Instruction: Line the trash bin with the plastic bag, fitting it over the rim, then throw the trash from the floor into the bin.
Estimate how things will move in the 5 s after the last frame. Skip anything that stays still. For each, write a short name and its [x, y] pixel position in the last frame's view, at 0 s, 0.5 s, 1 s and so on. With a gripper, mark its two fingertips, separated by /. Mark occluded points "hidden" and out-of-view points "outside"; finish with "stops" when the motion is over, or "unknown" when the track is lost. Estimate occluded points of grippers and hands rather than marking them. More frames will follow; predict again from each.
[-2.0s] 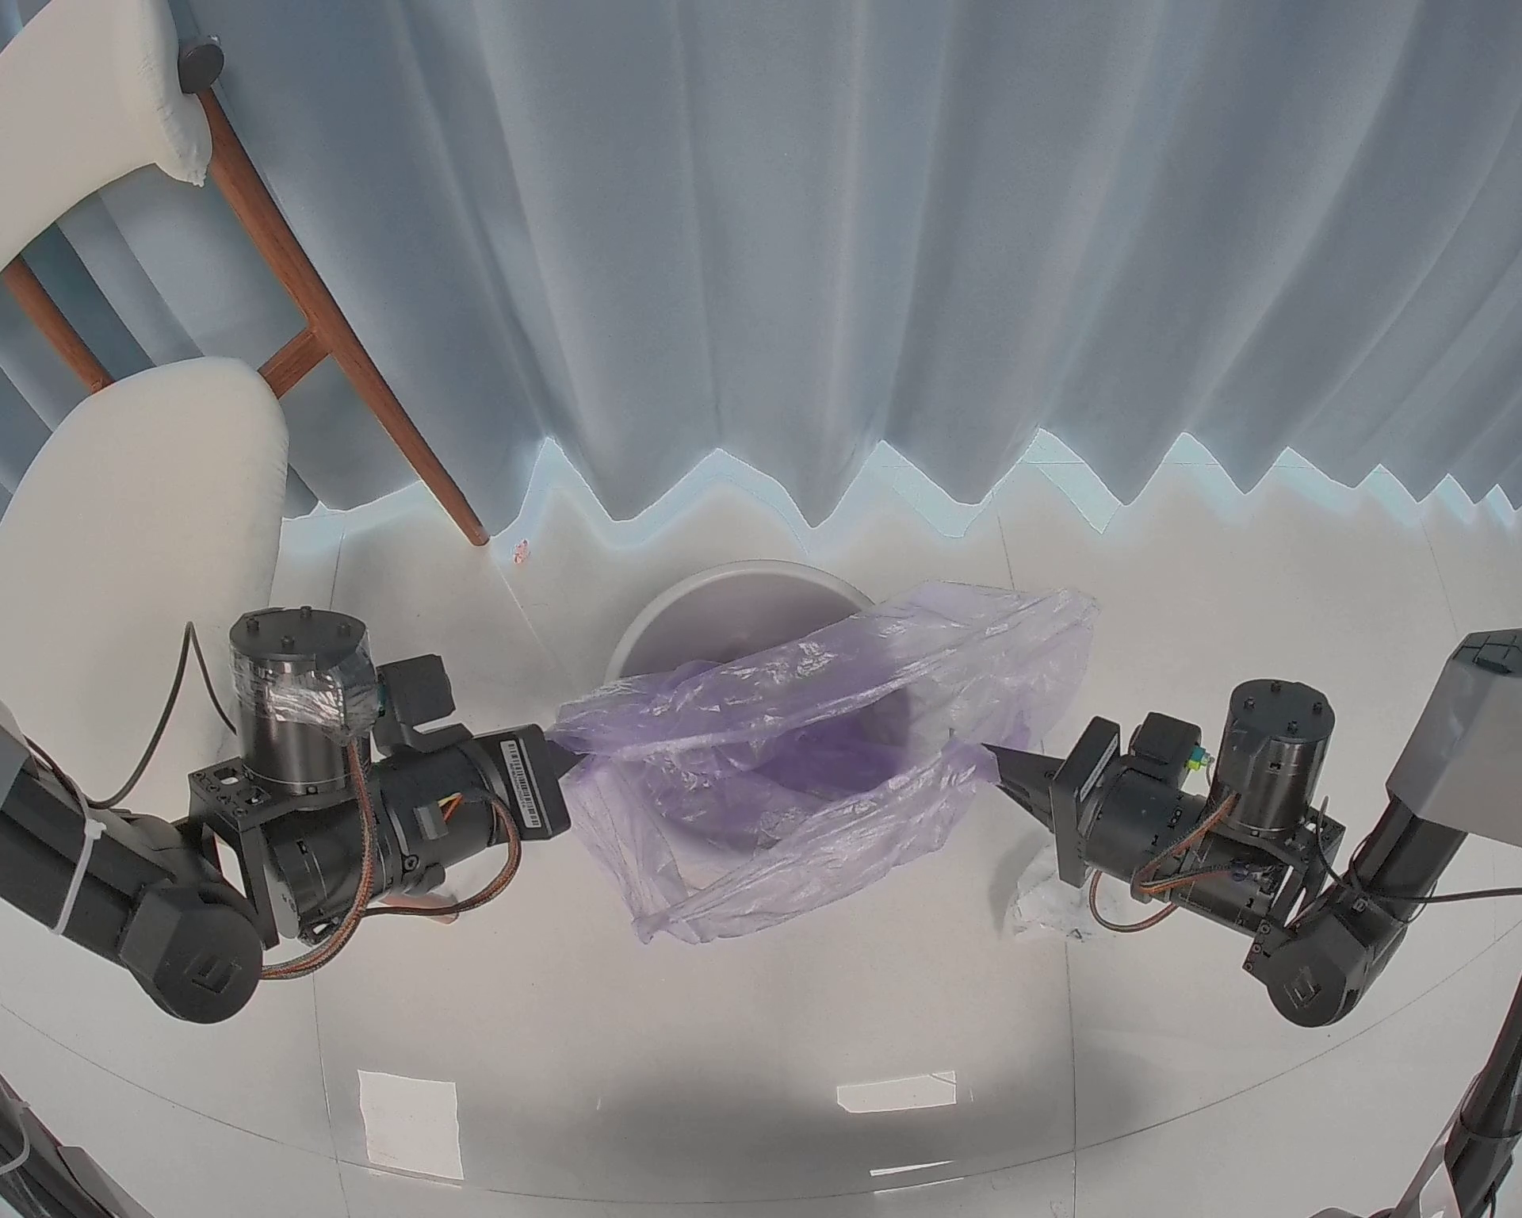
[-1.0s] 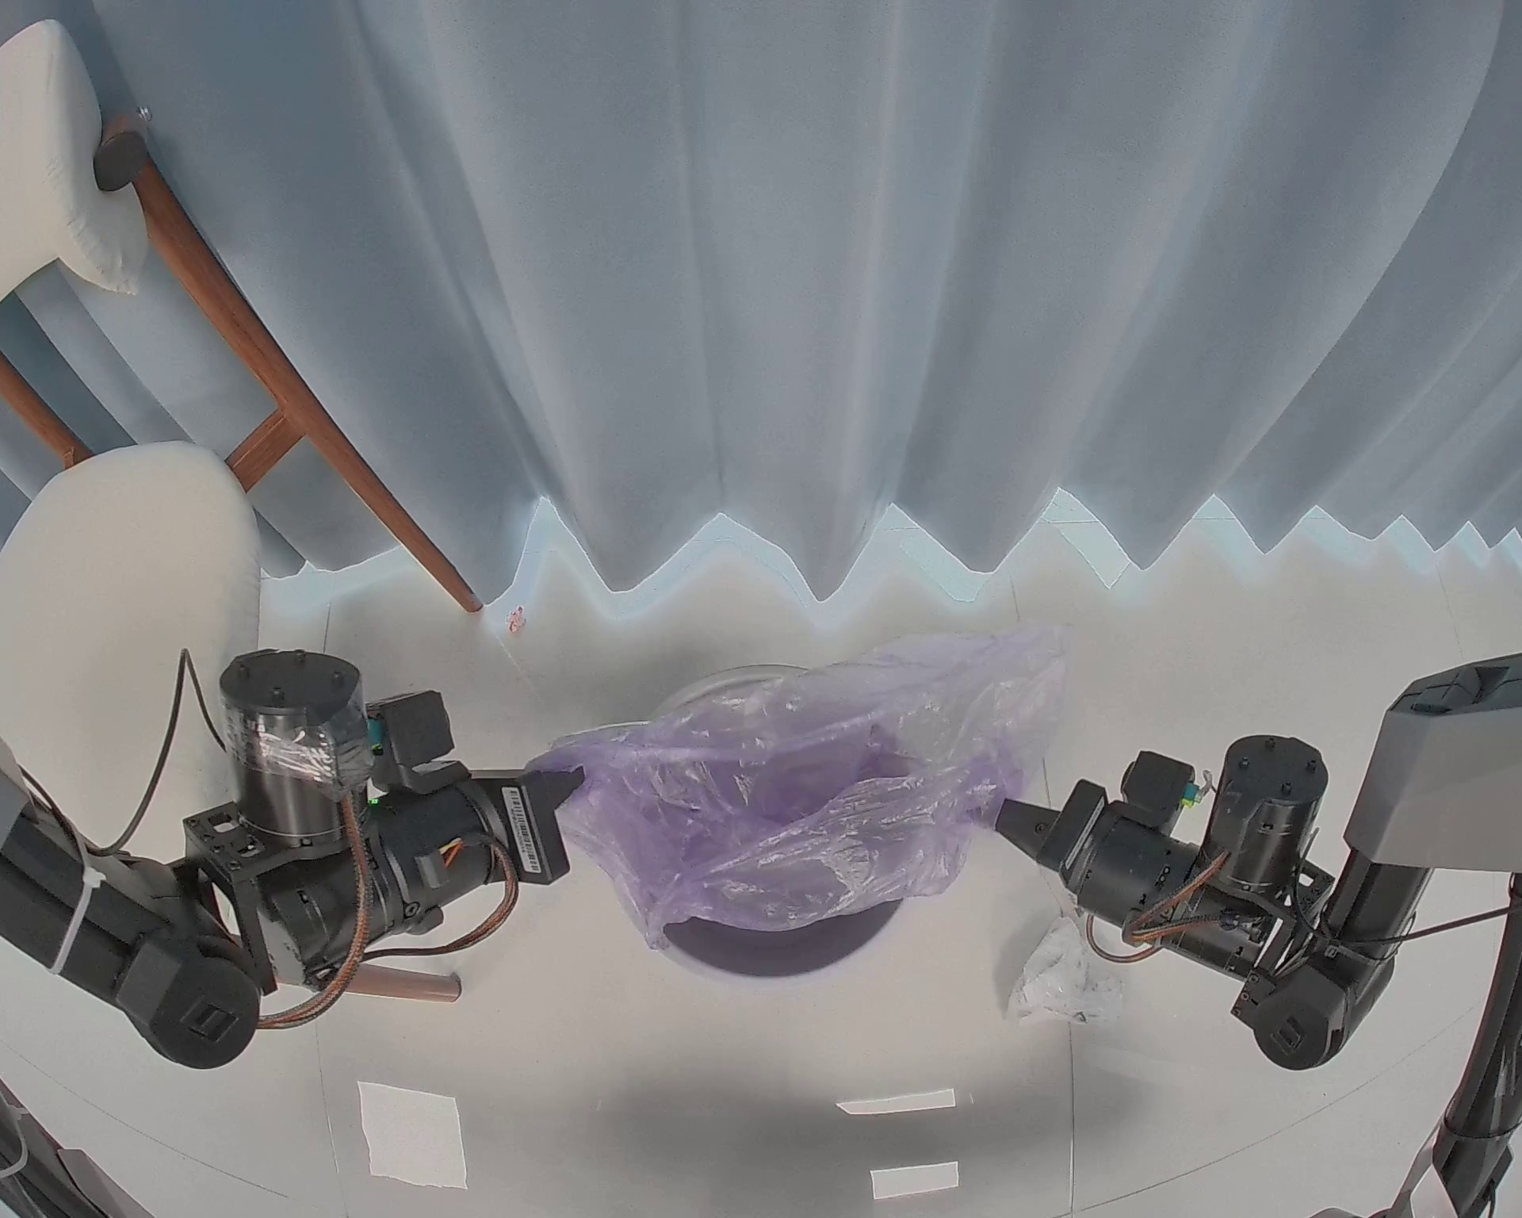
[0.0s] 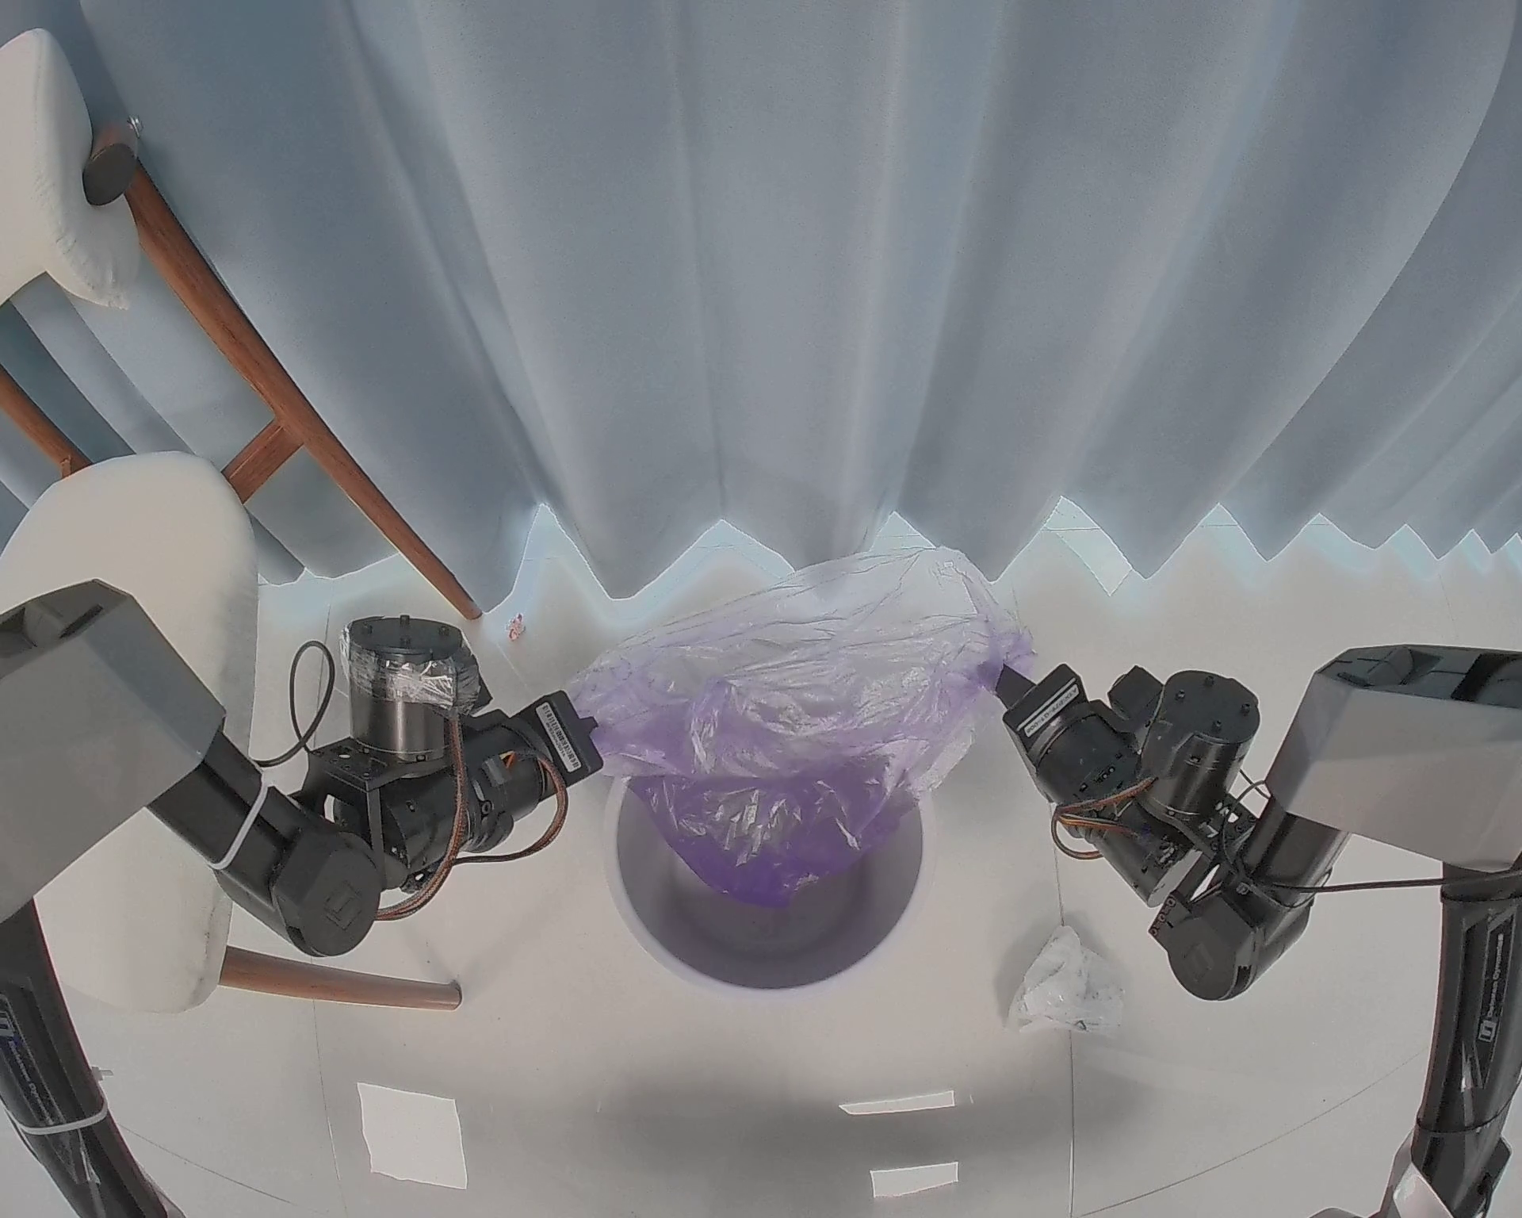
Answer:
purple plastic bag: [794, 718] [789, 738] [785, 756] [788, 764] [791, 772] [782, 792] [775, 800] stops
robot's left gripper: [588, 728]/[593, 726] [580, 765]/[584, 762] [577, 818]/[582, 815] [555, 794]/[559, 790] [562, 760]/[565, 757] [559, 801]/[567, 794] [512, 791]/[580, 721] [516, 831]/[617, 815] [516, 814]/[627, 819] [517, 819]/[631, 827] [509, 819]/[624, 831]
robot's right gripper: [986, 669]/[988, 673] [986, 718]/[989, 722] [981, 812]/[984, 814] [989, 834]/[992, 836] [991, 826]/[994, 828] [976, 770]/[1021, 824] [992, 743]/[1037, 810] [933, 805]/[998, 885] [842, 865]/[930, 933] [824, 863]/[904, 931] [870, 886]/[874, 890]

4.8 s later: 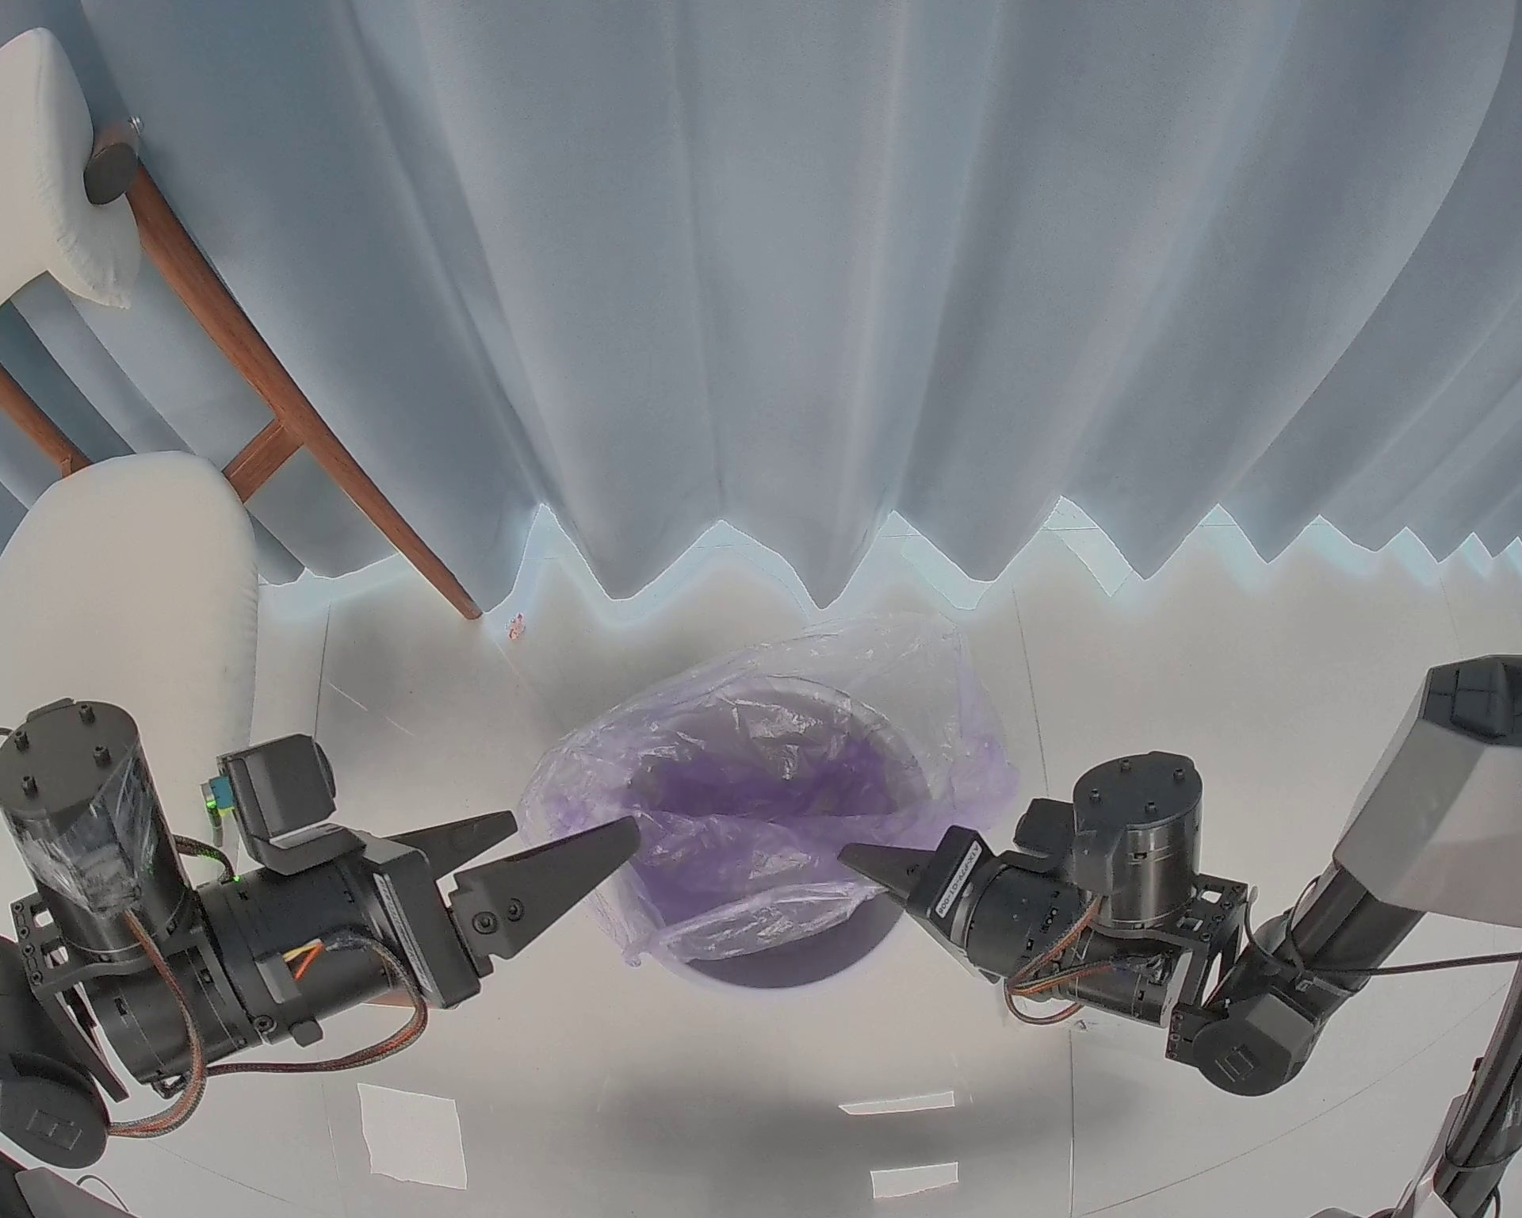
purple plastic bag: [775, 797] [785, 817] [803, 828] [815, 833] [815, 835] [814, 836] [805, 829] [783, 809] [780, 754] [784, 752] [781, 787]
robot's left gripper: [511, 819]/[627, 831] [500, 810]/[613, 817] [481, 813]/[591, 809] [531, 772]/[647, 774] [629, 687]/[746, 695] [700, 697]/[719, 698] [632, 756]/[638, 756] [537, 825]/[543, 825] [543, 722]/[548, 721] [532, 728]/[537, 727] [530, 800]/[535, 798]
robot's right gripper: [849, 859]/[883, 891] [895, 943]/[900, 943] [963, 976]/[967, 972] [968, 986]/[973, 983] [962, 989]/[967, 985] [959, 998]/[964, 994] [965, 963]/[970, 960] [975, 811]/[980, 811] [1002, 718]/[1006, 719] [1000, 767]/[1003, 768] [994, 826]/[998, 827]

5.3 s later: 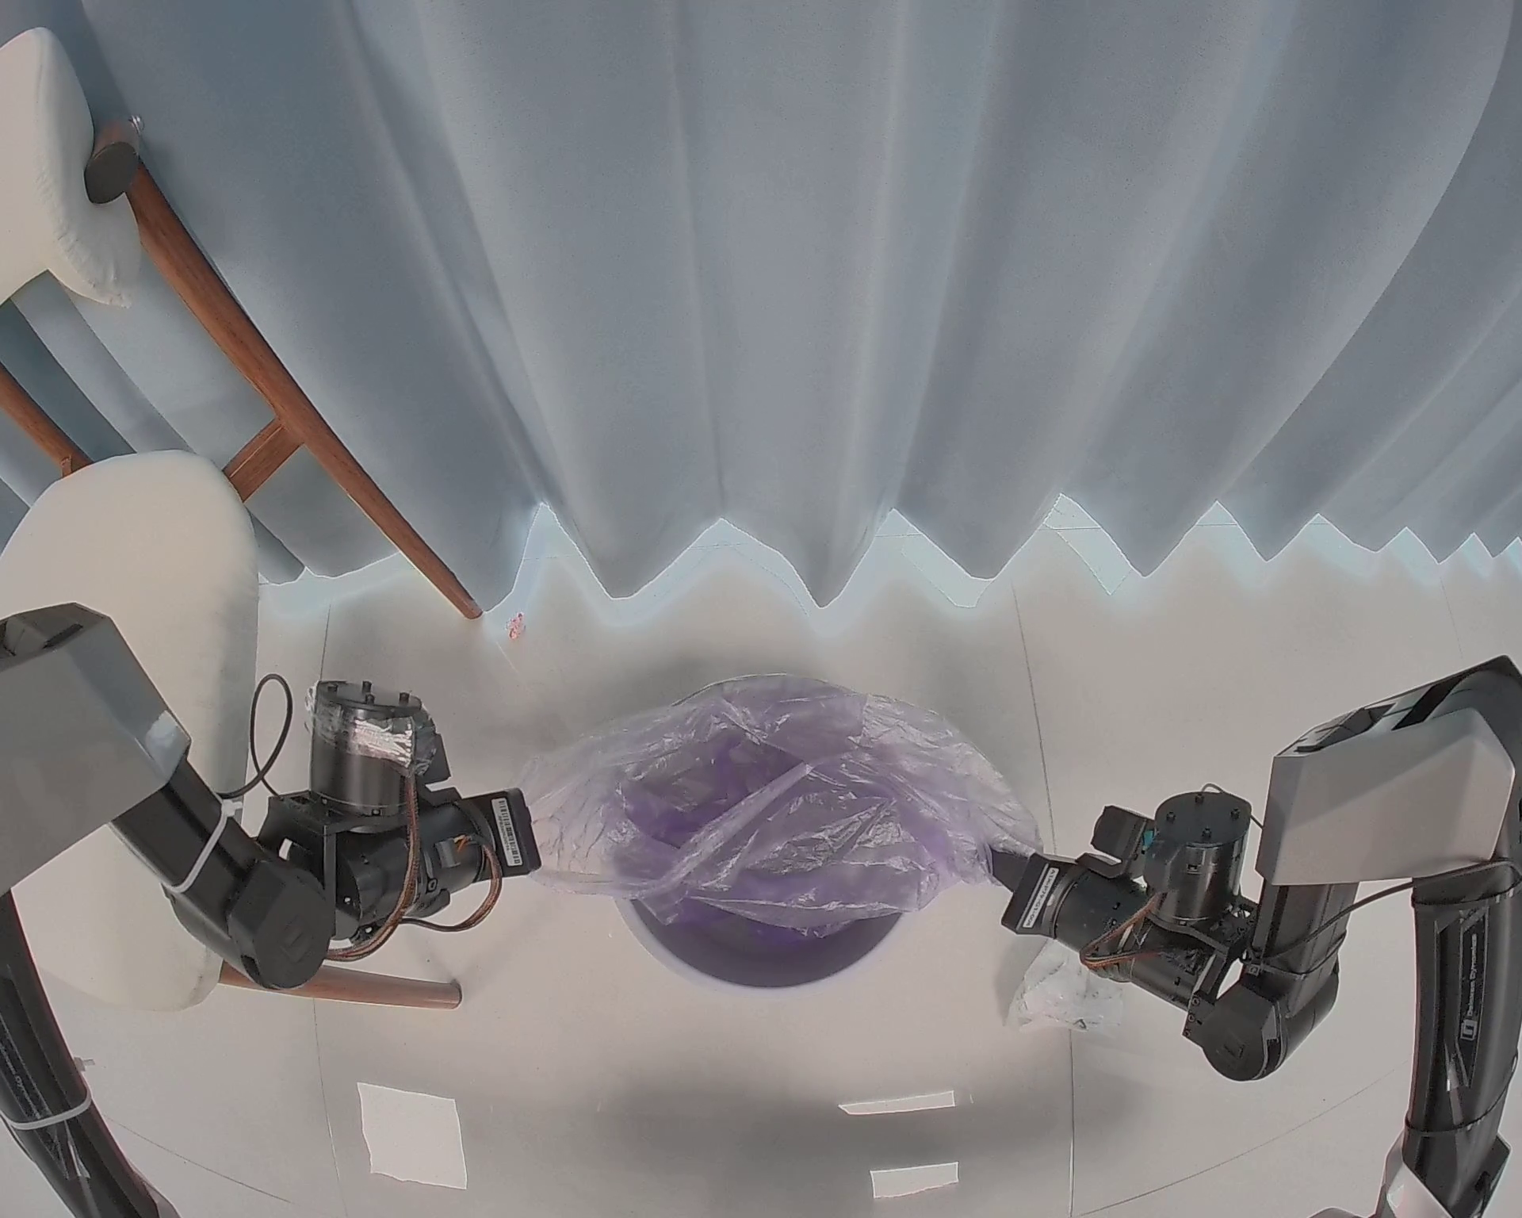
purple plastic bag: [775, 809] [776, 810] [782, 807] [781, 740] [778, 670] [780, 655] [780, 652] [777, 654] [763, 655] [762, 658] [770, 667]
robot's left gripper: [521, 815]/[526, 814] [493, 822]/[542, 815] [472, 767]/[577, 756] [517, 749]/[619, 750] [551, 780]/[662, 791] [639, 634]/[761, 661] [704, 666]/[812, 711] [735, 720]/[741, 723] [746, 809]/[752, 814] [759, 843]/[765, 848] [790, 907]/[796, 913]
robot's right gripper: [985, 859]/[989, 859] [971, 850]/[1009, 855] [936, 856]/[996, 878] [902, 817]/[958, 872] [908, 787]/[963, 841] [956, 742]/[994, 800] [1002, 704]/[1020, 770] [939, 781]/[978, 840] [897, 814]/[953, 888] [902, 754]/[949, 836] [899, 749]/[947, 829]

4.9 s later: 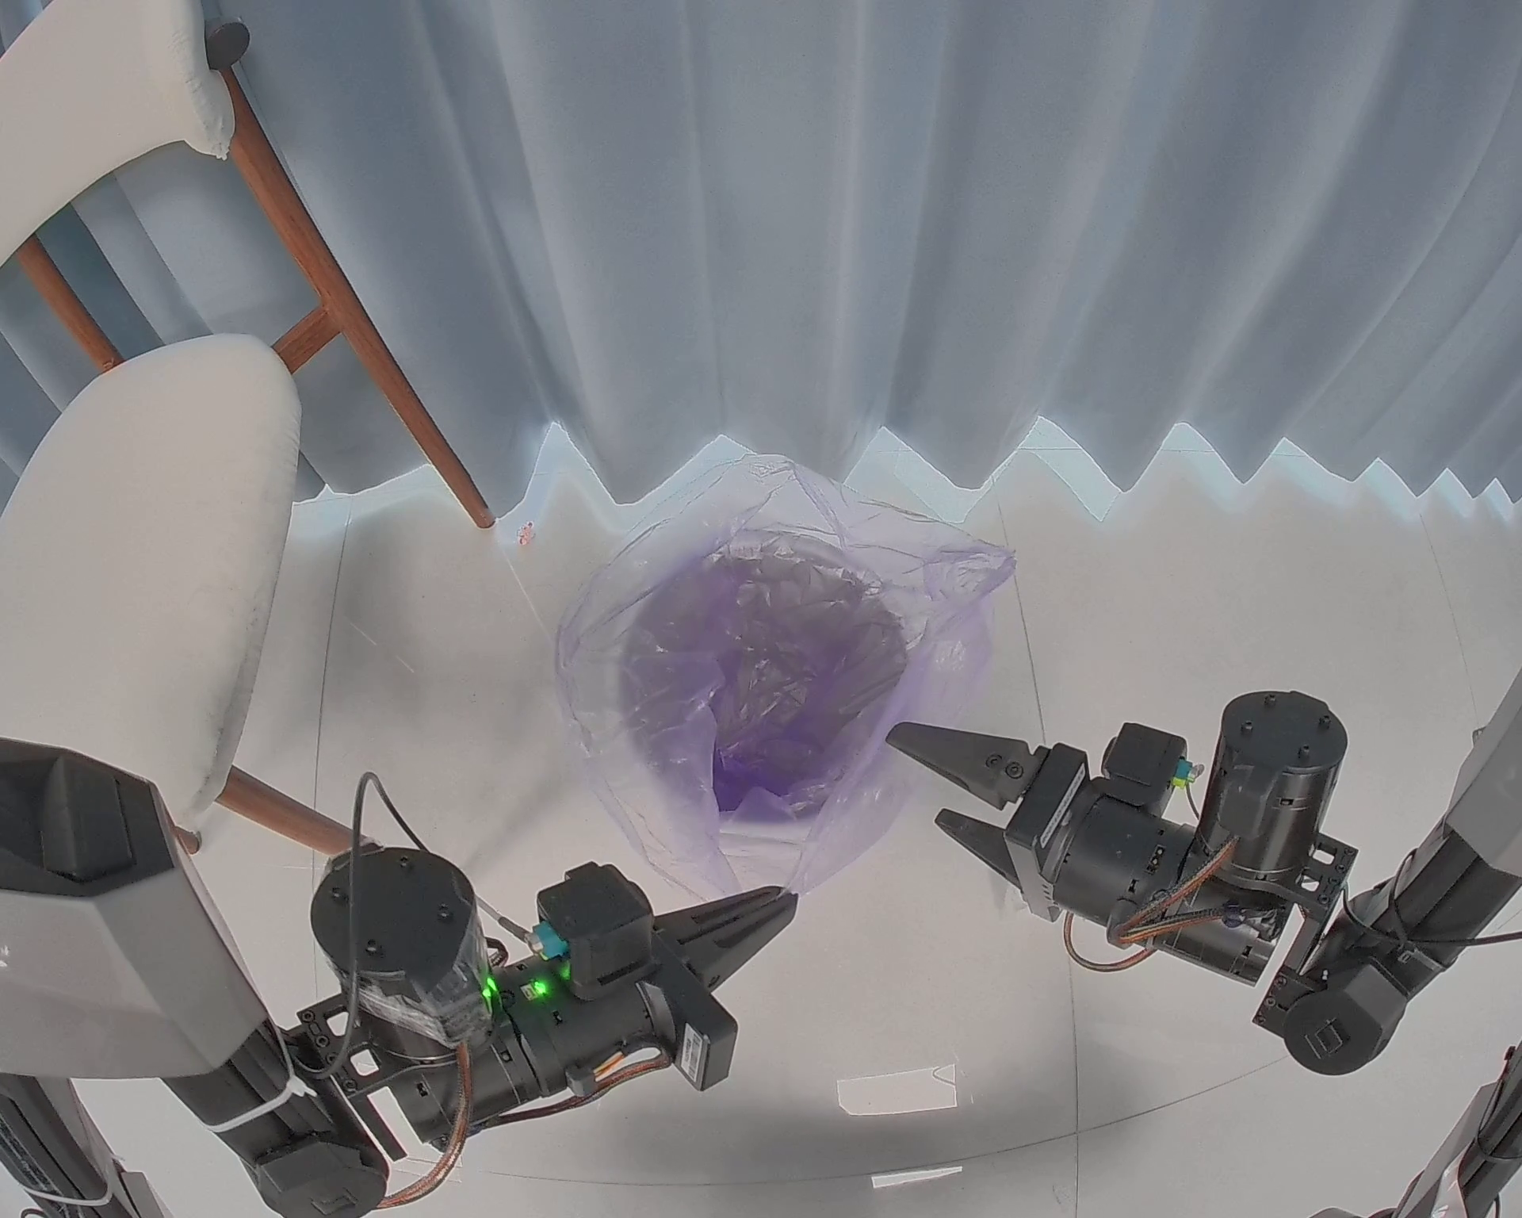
purple plastic bag: [768, 664] [776, 679] [785, 695] [790, 704] [791, 704] [792, 704] [789, 699] [784, 691] [775, 709] [771, 702] [775, 692]
robot's left gripper: [782, 893]/[788, 899] [817, 954]/[823, 960] [779, 954]/[785, 959] [680, 841]/[811, 913] [501, 859]/[612, 858] [564, 830]/[665, 815] [630, 789]/[636, 788] [565, 781]/[570, 780] [573, 824]/[578, 823] [560, 834]/[565, 833] [560, 816]/[565, 815]
robot's right gripper: [899, 743]/[946, 826] [900, 795]/[933, 832] [928, 858]/[931, 861] [927, 877]/[930, 879] [925, 874]/[928, 877] [923, 872]/[927, 874] [923, 873]/[926, 876] [940, 856]/[944, 858] [951, 881]/[954, 883] [932, 892]/[936, 894] [943, 861]/[947, 864]

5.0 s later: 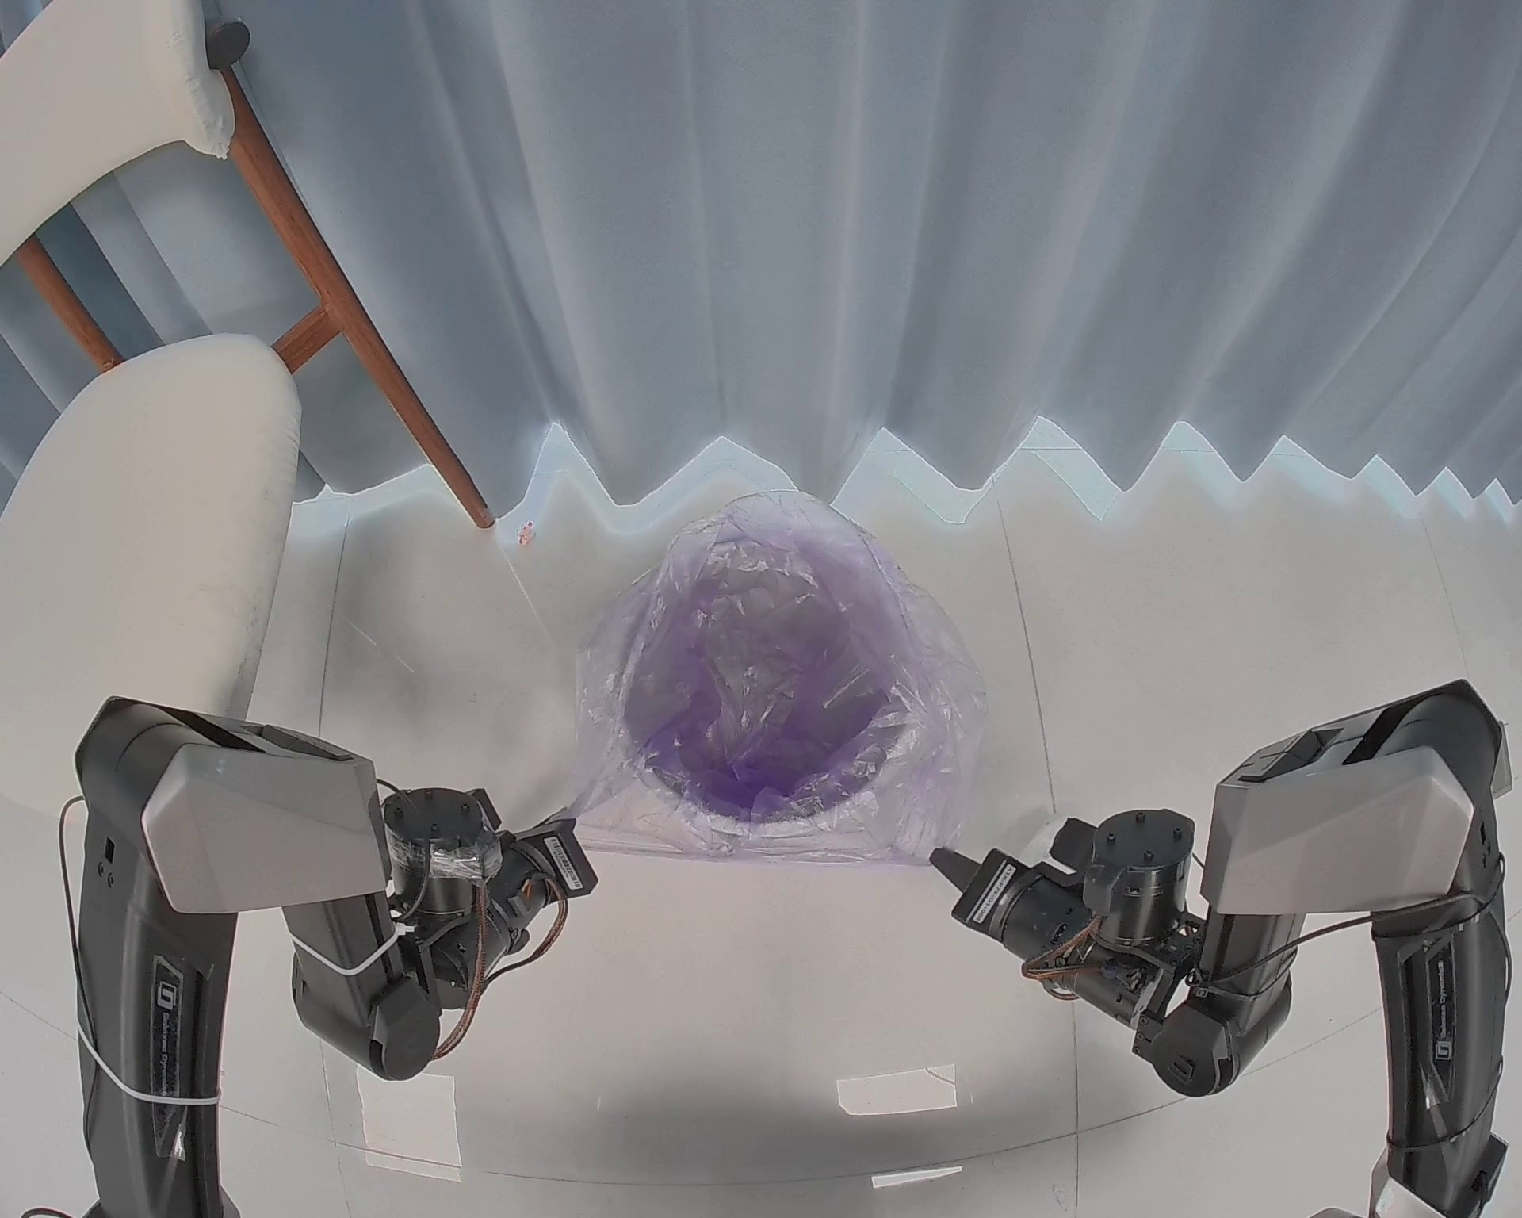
purple plastic bag: [775, 692] [775, 699] [775, 704] [775, 704] [775, 704] [785, 782] [795, 861] [818, 902] [850, 918] [848, 921] [807, 925]
robot's left gripper: [560, 816]/[565, 815] [520, 832]/[614, 805] [521, 791]/[626, 765] [479, 646]/[583, 612] [403, 513]/[480, 470] [421, 664]/[524, 713] [452, 768]/[567, 840] [490, 798]/[622, 854] [532, 793]/[658, 840] [528, 804]/[653, 853] [504, 802]/[629, 847]
robot's right gripper: [943, 861]/[947, 864] [910, 843]/[979, 880] [893, 915]/[977, 924] [899, 915]/[980, 916] [896, 958]/[988, 964] [911, 984]/[1017, 960] [950, 924]/[1062, 876] [935, 954]/[1046, 898] [936, 936]/[1049, 880] [925, 930]/[1040, 866] [924, 927]/[1039, 864]

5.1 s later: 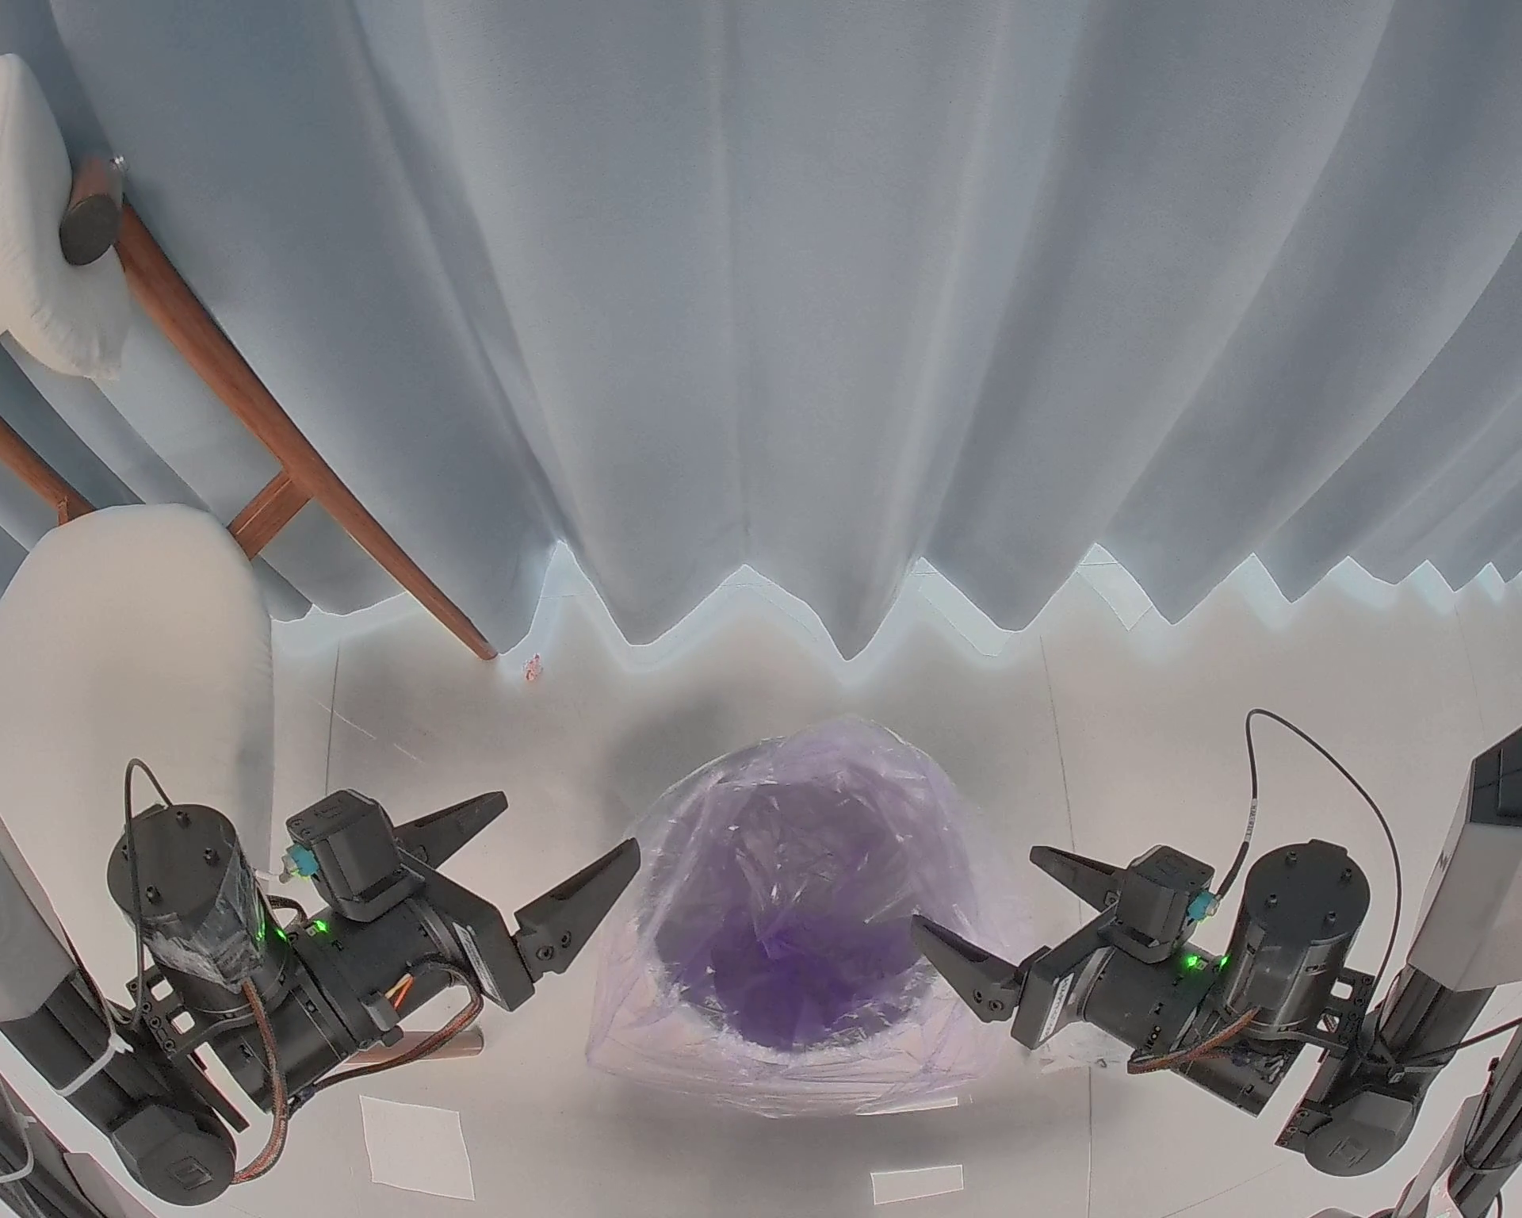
purple plastic bag: [799, 925] [770, 934] [741, 943] [732, 933] [723, 913] [720, 912] [721, 917] [721, 911] [718, 883] [713, 845] [709, 814]
robot's left gripper: [502, 799]/[628, 848] [470, 867]/[598, 924] [571, 825]/[639, 853] [626, 775]/[632, 776] [593, 683]/[596, 681] [589, 701]/[592, 699] [589, 701]/[593, 698] [585, 734]/[617, 712] [485, 612]/[551, 545] [468, 631]/[540, 583] [533, 687]/[621, 648]
robot's right gripper: [924, 927]/[1039, 864] [912, 918]/[1031, 845] [913, 913]/[1033, 834] [915, 912]/[1035, 833] [914, 914]/[1034, 836] [911, 920]/[1031, 841] [909, 922]/[1030, 842] [909, 923]/[1029, 843] [907, 930]/[1027, 852] [900, 953]/[1019, 877] [871, 1006]/[989, 924]

